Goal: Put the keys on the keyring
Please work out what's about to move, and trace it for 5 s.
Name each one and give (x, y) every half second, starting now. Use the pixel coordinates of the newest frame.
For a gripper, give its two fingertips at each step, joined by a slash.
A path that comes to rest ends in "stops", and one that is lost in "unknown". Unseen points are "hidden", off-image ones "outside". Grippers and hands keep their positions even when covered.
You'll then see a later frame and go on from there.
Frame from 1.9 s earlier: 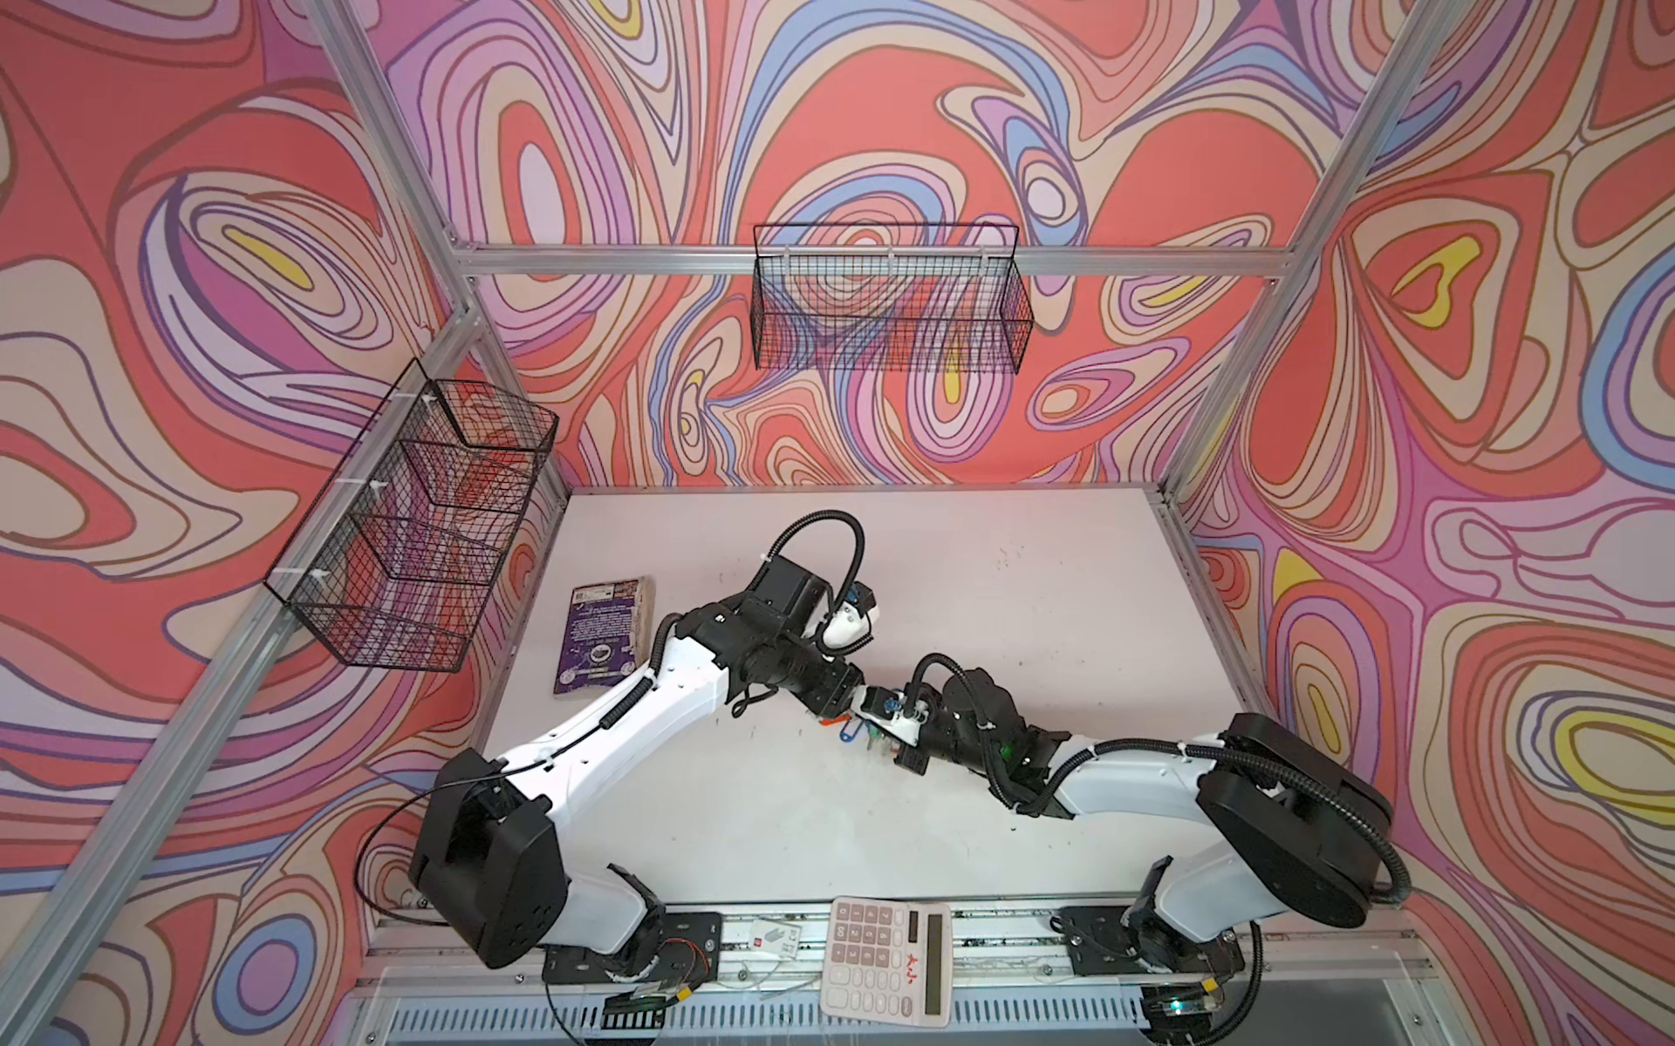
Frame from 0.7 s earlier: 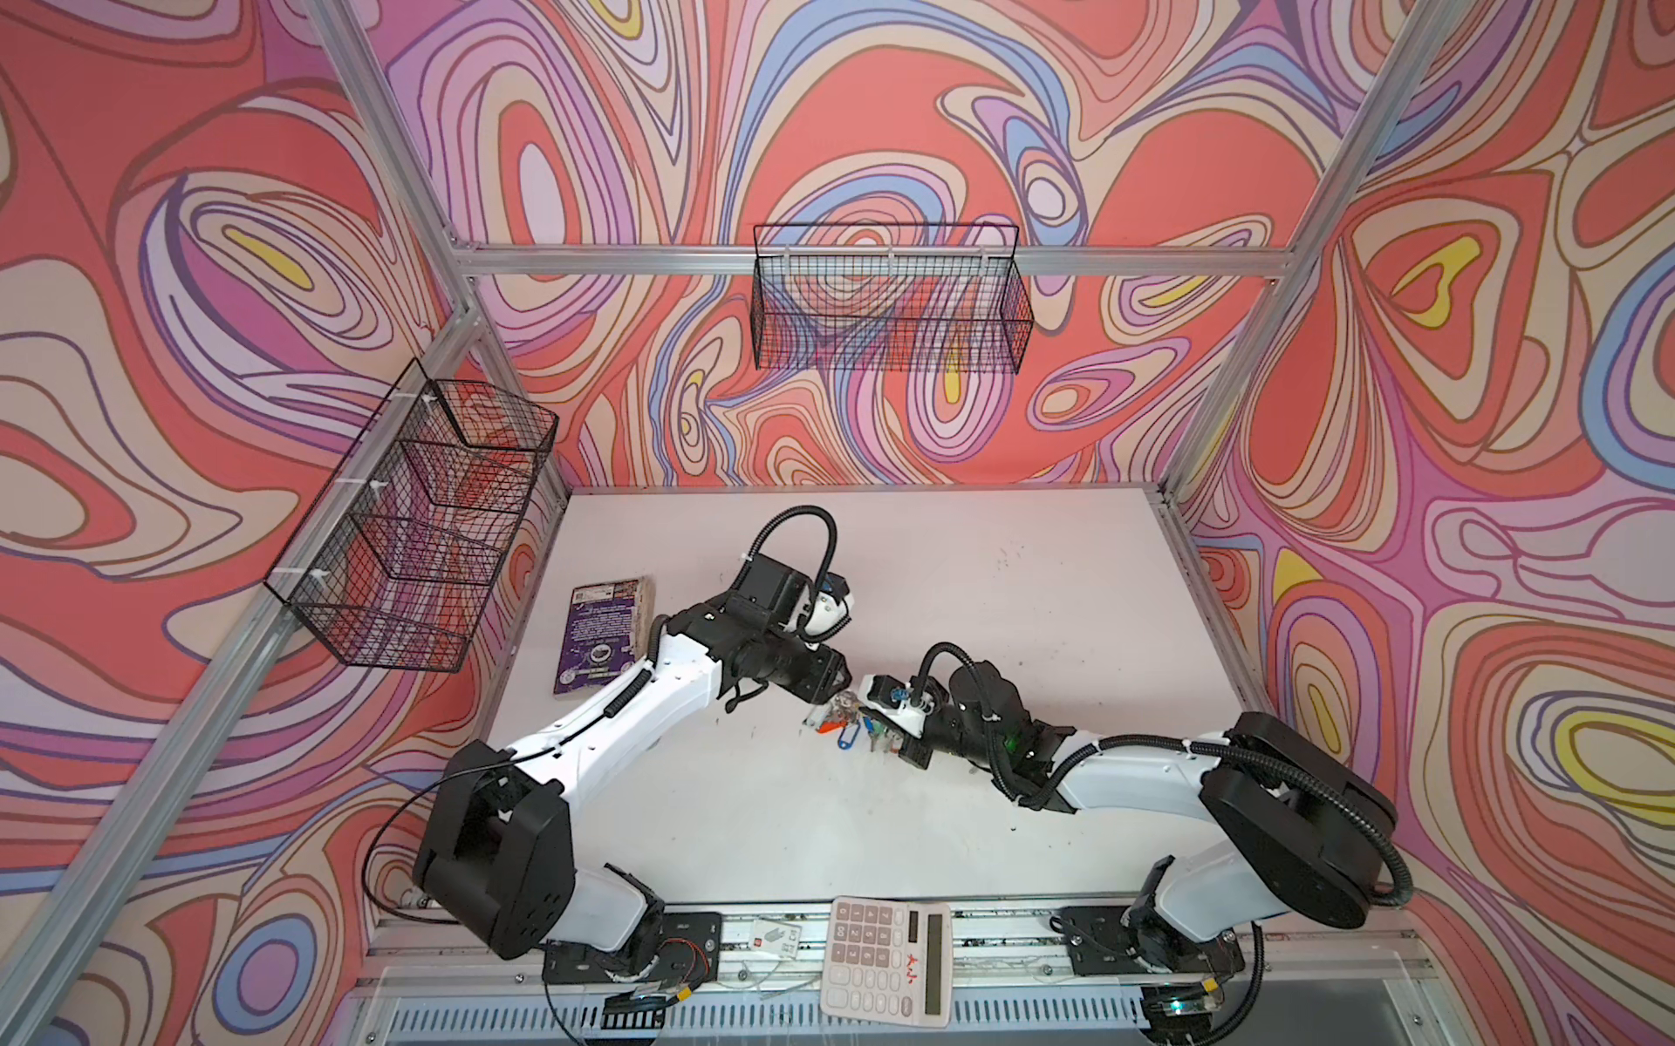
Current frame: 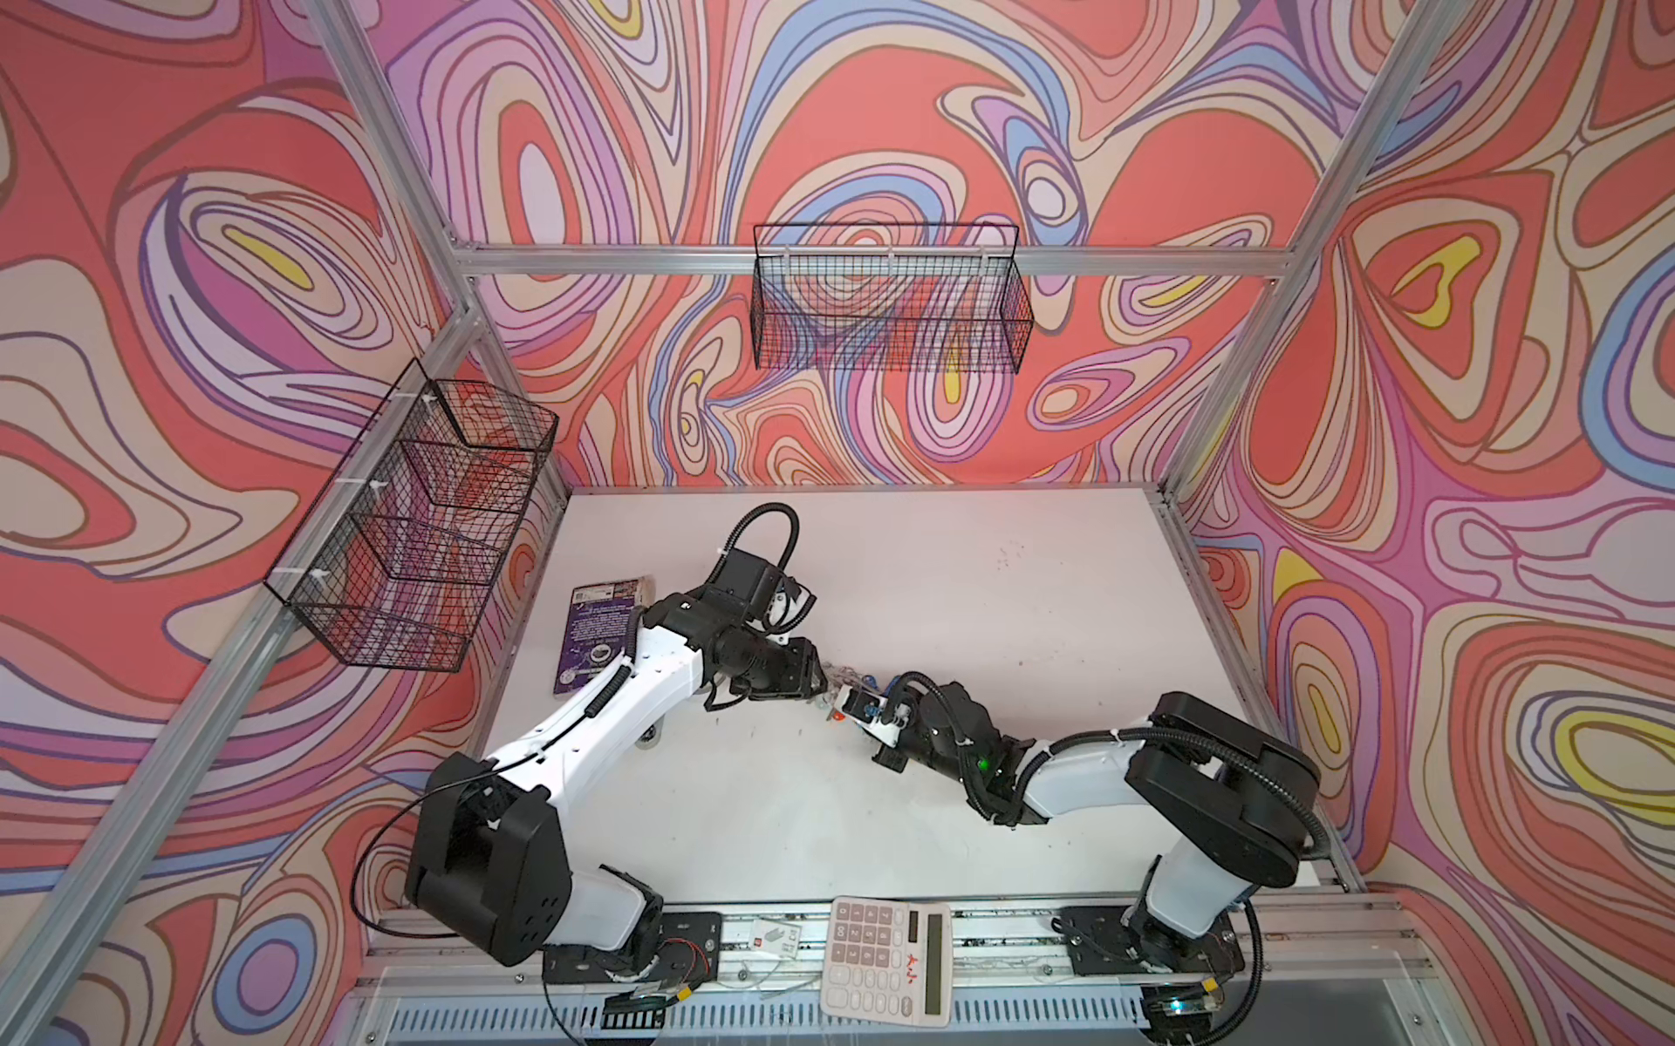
large metal keyring with tagged keys: (856, 696) (861, 696) (855, 701) (851, 701) (851, 702) (860, 716) (865, 727) (876, 731) (885, 732) stops
robot's left gripper: (799, 688)/(826, 687) (792, 698)/(819, 696) (788, 703)/(815, 701) (792, 718)/(819, 714) (816, 708)/(840, 699) (826, 697)/(848, 688) (826, 699)/(847, 690) (829, 732)/(855, 744) (828, 749)/(845, 771) (839, 752)/(853, 772) (843, 746)/(854, 762)
robot's right gripper: (847, 707)/(849, 703) (838, 737)/(843, 726) (834, 738)/(841, 726) (829, 743)/(837, 729) (828, 741)/(836, 728) (837, 760)/(848, 742) (855, 769)/(867, 750) (863, 759)/(875, 742) (883, 734)/(895, 721) (914, 700)/(941, 676) (957, 681)/(1005, 661)

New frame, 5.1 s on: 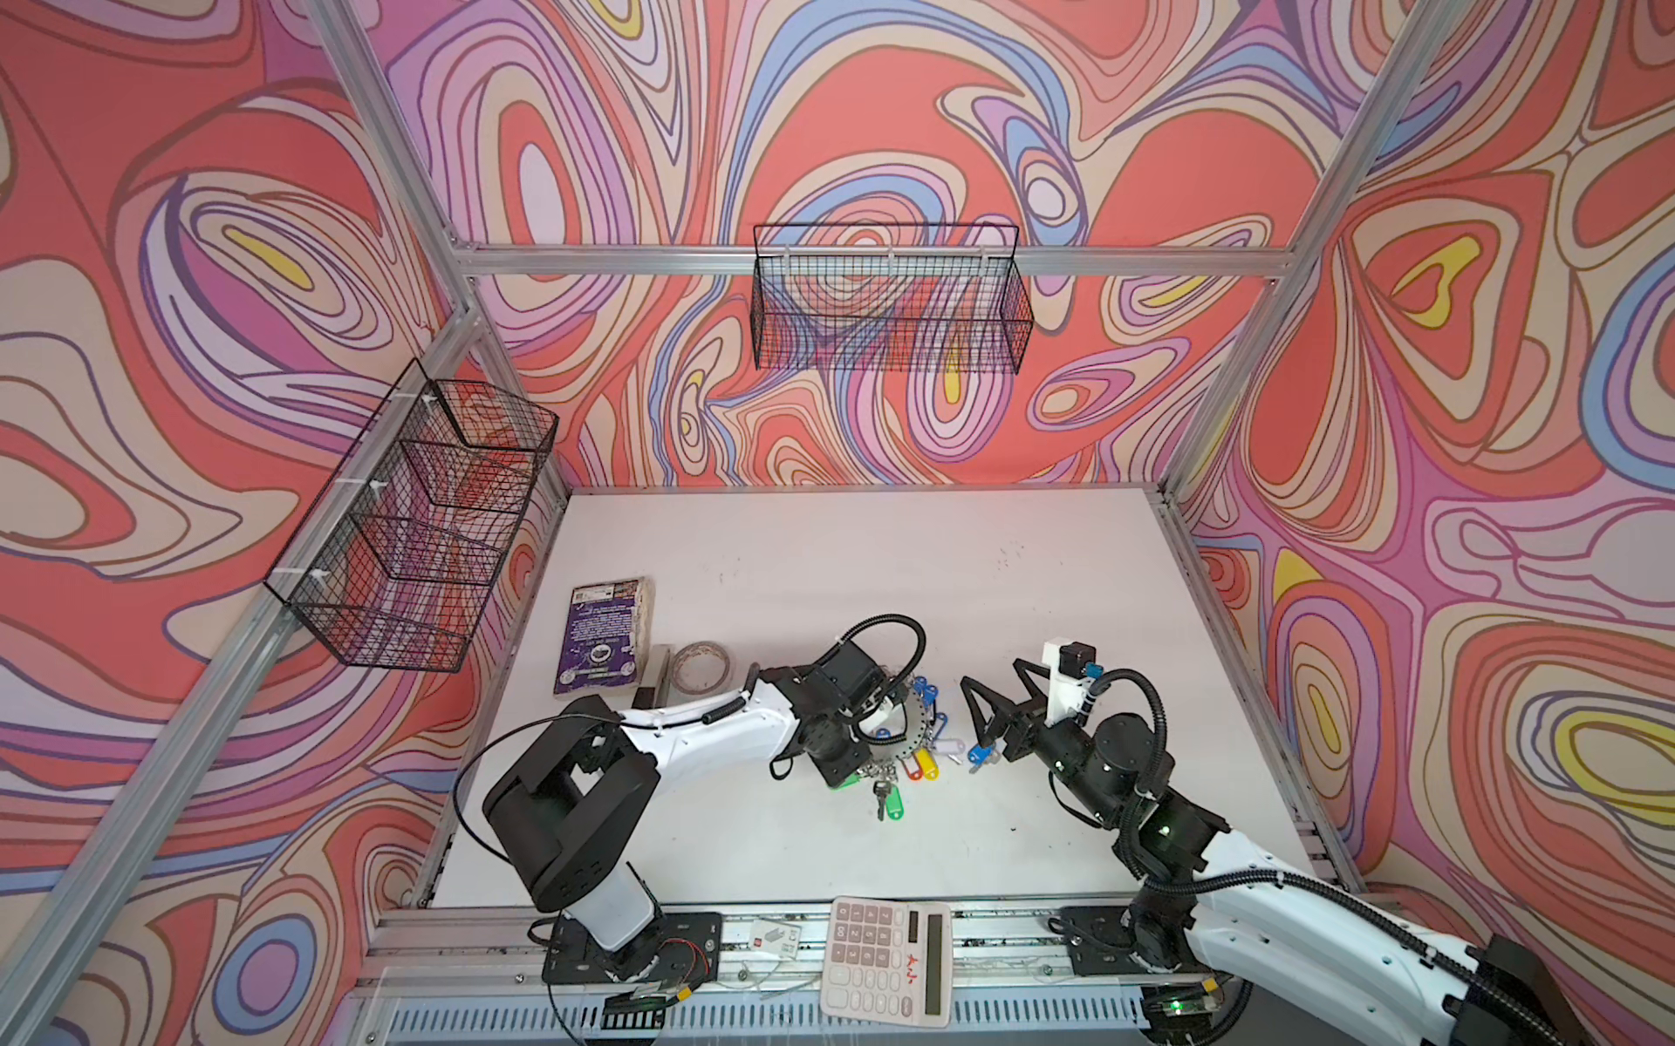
large metal keyring with tagged keys: (890, 732) (890, 732) (890, 732) (883, 726) (897, 706) (906, 678) (906, 670) stops
robot's left gripper: (843, 747)/(853, 761) (846, 748)/(849, 754) (846, 751)/(847, 751) (852, 700)/(853, 700) (884, 662)/(884, 662) (894, 623)/(894, 623) (912, 613)/(912, 613) stops
robot's right gripper: (964, 679)/(1014, 663) (962, 686)/(1012, 672) (956, 691)/(1006, 676) (931, 643)/(980, 631) (925, 621)/(961, 607) (945, 630)/(961, 610) (930, 622)/(937, 606) (932, 620)/(933, 611) (925, 625)/(925, 617) stops

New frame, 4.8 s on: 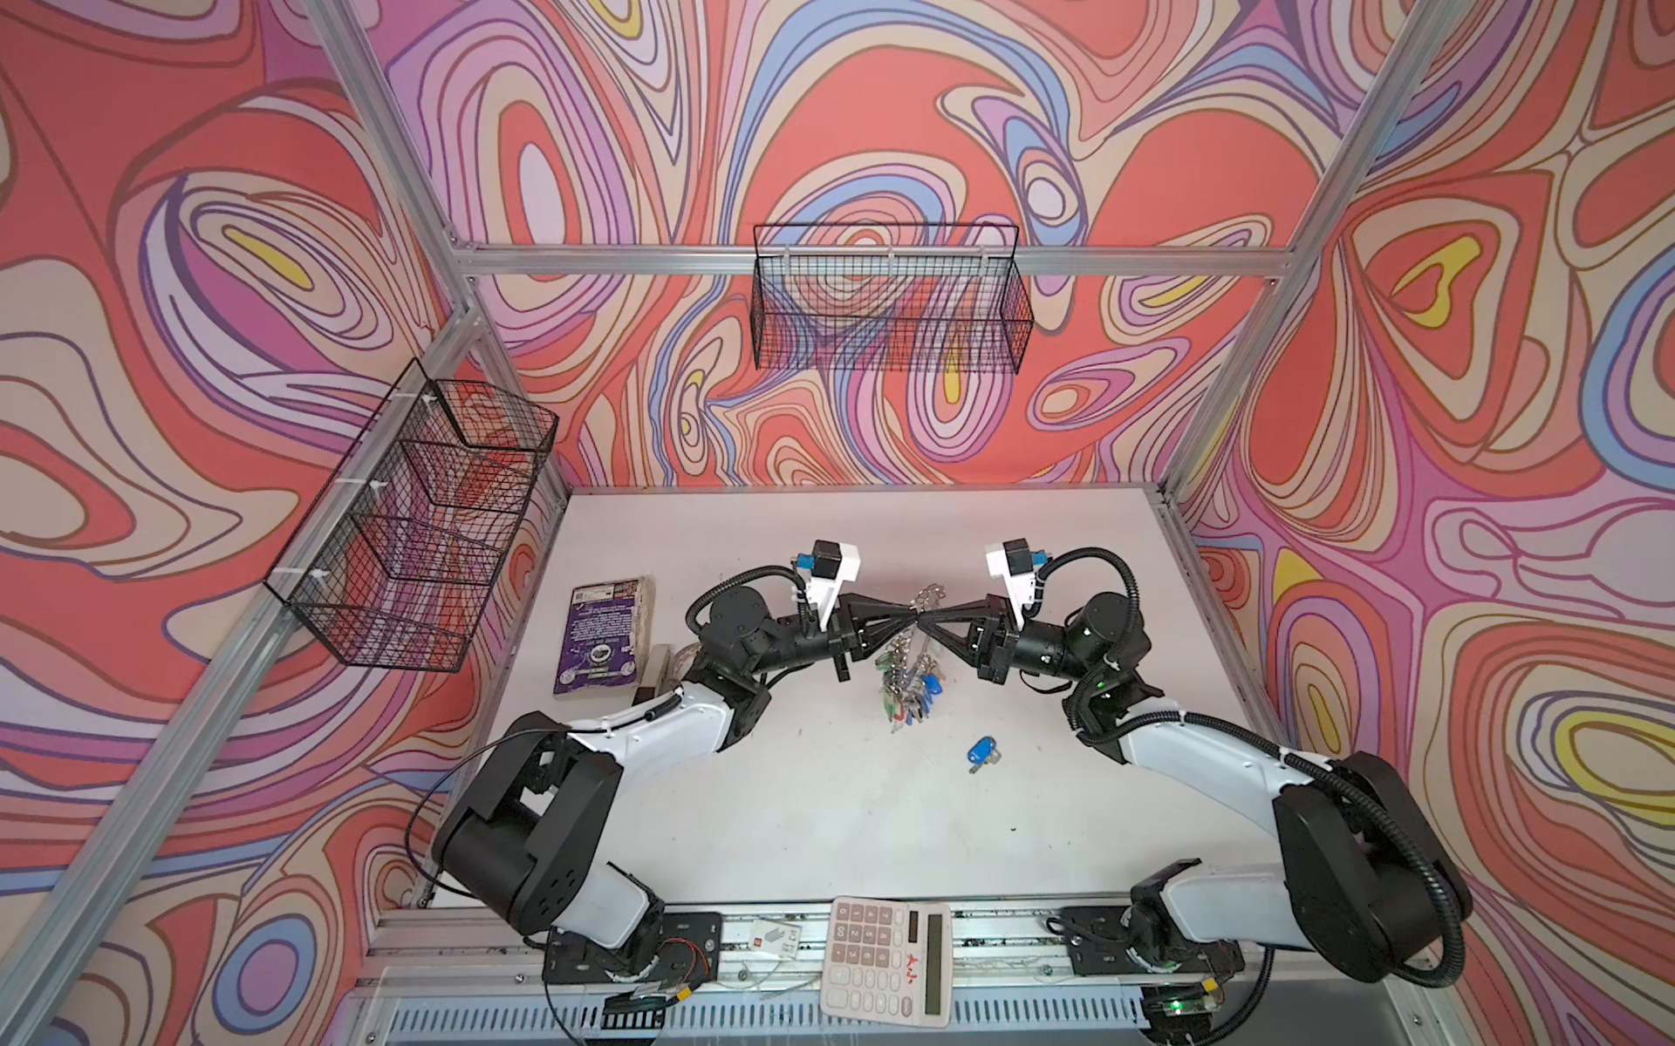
robot's left gripper: (917, 616)/(917, 616) (918, 619)/(918, 619) (918, 621)/(918, 621) (919, 619)/(919, 619) (914, 629)/(914, 629) (927, 633)/(927, 633) (931, 637)/(931, 637) (931, 634)/(931, 634) (927, 638)/(927, 638) (917, 636)/(919, 645) (901, 643)/(904, 663)
robot's right gripper: (918, 621)/(918, 621) (919, 625)/(919, 623) (920, 624)/(920, 624) (923, 623)/(923, 623) (959, 615)/(960, 599) (956, 640)/(952, 621) (941, 646)/(937, 632) (932, 636)/(931, 631) (929, 636)/(929, 636) (932, 640)/(932, 640) (929, 651)/(929, 651)

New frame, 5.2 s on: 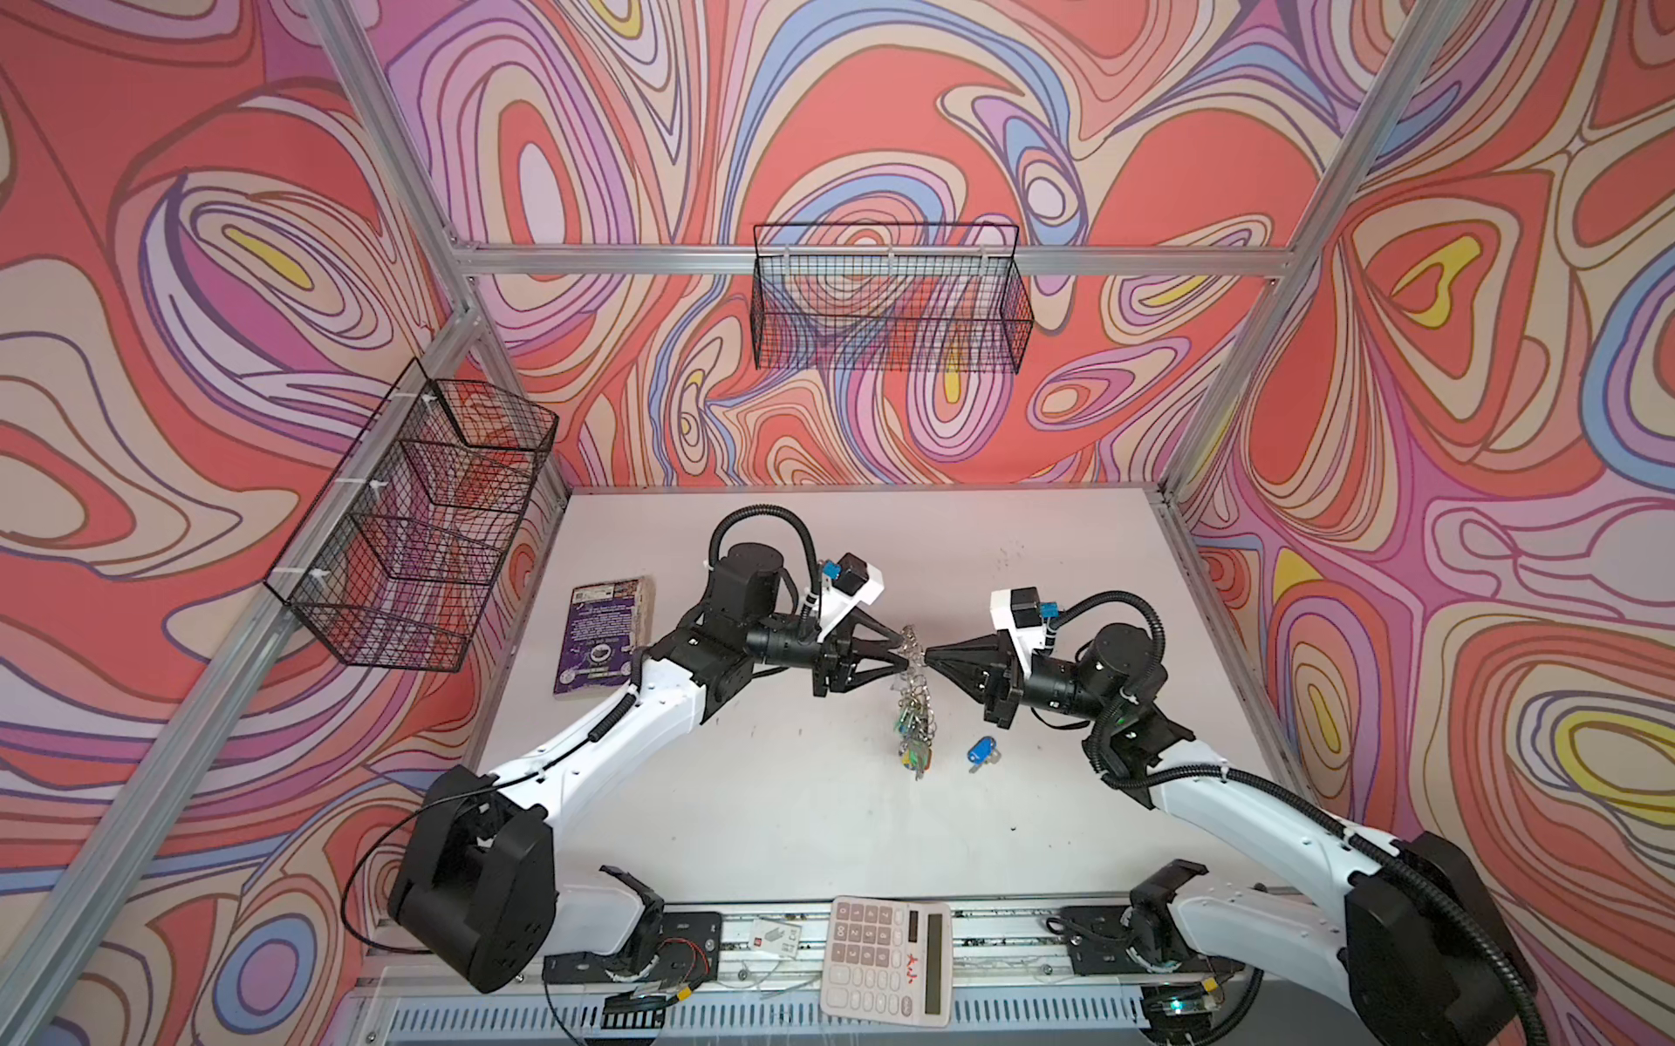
large metal keyring with tagged keys: (913, 703) (908, 724) (896, 742) (890, 748) (890, 748) (890, 748) (892, 746) (890, 743) (882, 743) stops
robot's left gripper: (902, 644)/(906, 666) (914, 654)/(915, 663) (903, 670)/(903, 671) (832, 712)/(847, 720) (831, 801)/(848, 802) (844, 782)/(857, 783) (853, 775)/(853, 776) (855, 737)/(855, 737) (861, 722)/(861, 723) (875, 713)/(875, 713) (888, 697)/(888, 698)
robot's right gripper: (926, 656)/(926, 656) (922, 658)/(922, 658) (927, 660)/(933, 642) (920, 678)/(946, 656) (901, 709)/(928, 692) (900, 712)/(926, 696) (898, 714)/(924, 697) (894, 701)/(920, 682) (892, 704)/(915, 682) (912, 677)/(931, 660) (928, 667)/(944, 653)

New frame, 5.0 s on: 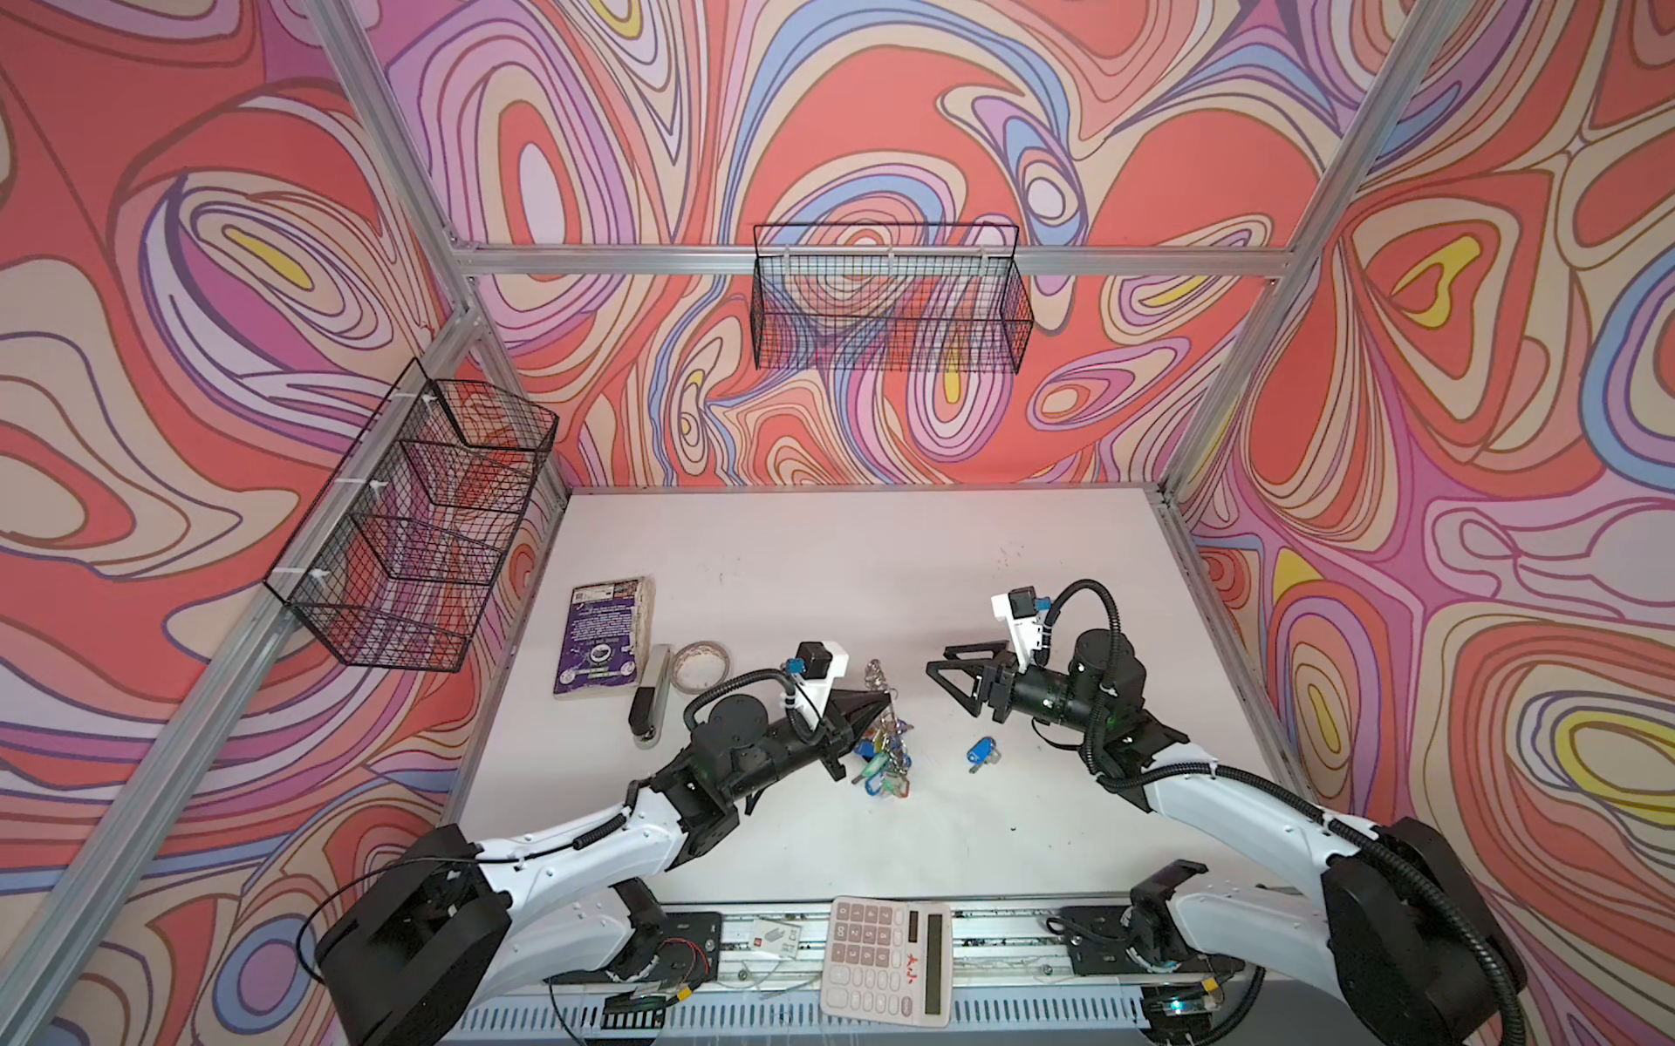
large metal keyring with tagged keys: (882, 732) (901, 730) (937, 735) (926, 722) (934, 693) (916, 690) (905, 708) (893, 707) (875, 695) (872, 695) (859, 721)
robot's left gripper: (888, 697)/(888, 698) (905, 689)/(905, 690) (943, 705)/(943, 706) (943, 696)/(943, 696) (944, 653)/(944, 653) (919, 648)/(920, 648) (911, 656)/(911, 657) (895, 666)/(895, 667) (879, 652)/(879, 652) (877, 666)/(878, 666) (875, 687)/(876, 687)
robot's right gripper: (928, 667)/(944, 653) (932, 666)/(947, 653) (943, 651)/(958, 640) (956, 648)/(971, 636) (957, 658)/(962, 644) (961, 659)/(969, 644) (959, 658)/(969, 644) (953, 665)/(964, 652) (904, 713)/(912, 700) (879, 707)/(892, 699) (889, 679)/(906, 673)

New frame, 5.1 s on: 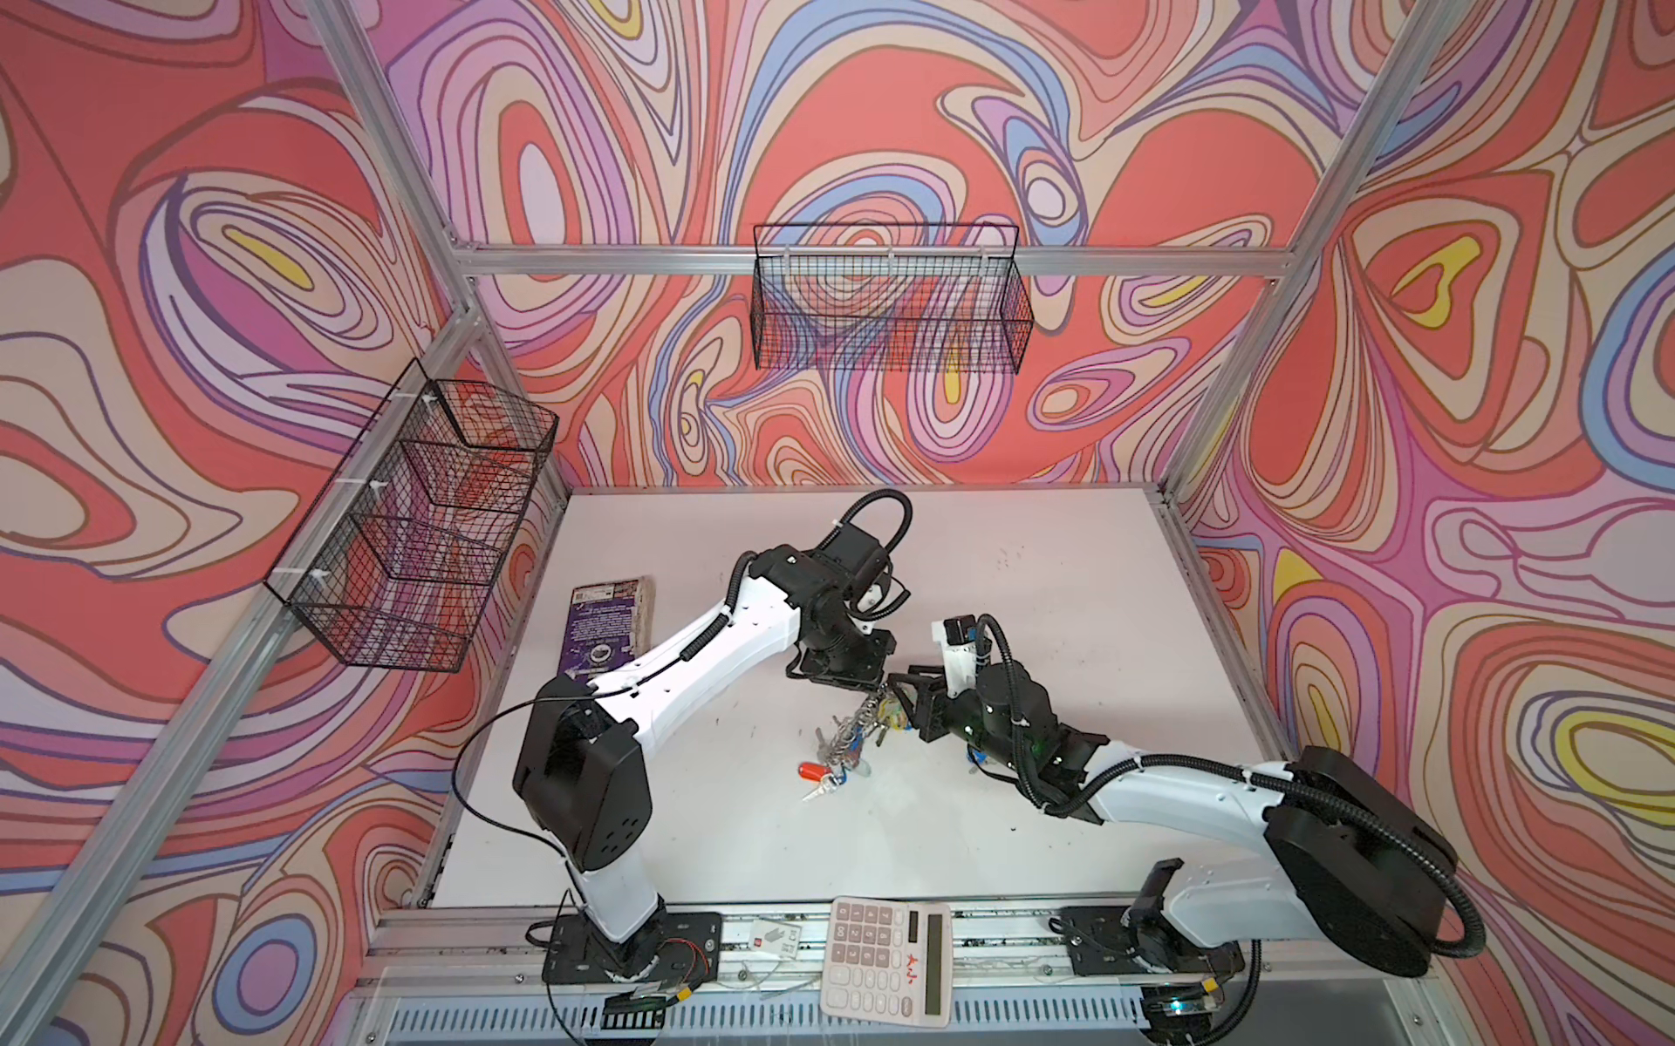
robot's left gripper: (876, 689)/(877, 689) (872, 688)/(872, 688) (862, 678)/(862, 678) (863, 677)/(864, 677) (865, 683)/(865, 683) (868, 673)/(868, 673) (860, 670)/(868, 669) (812, 627)/(831, 628) (800, 613)/(839, 654) (842, 615)/(845, 637) (865, 644)/(861, 670)
robot's right gripper: (889, 677)/(907, 671) (899, 684)/(917, 676) (871, 712)/(895, 695) (857, 702)/(881, 686) (856, 692)/(877, 679) (860, 681)/(861, 681) (856, 697)/(856, 697) (864, 705)/(864, 705) (873, 690)/(873, 690) stops

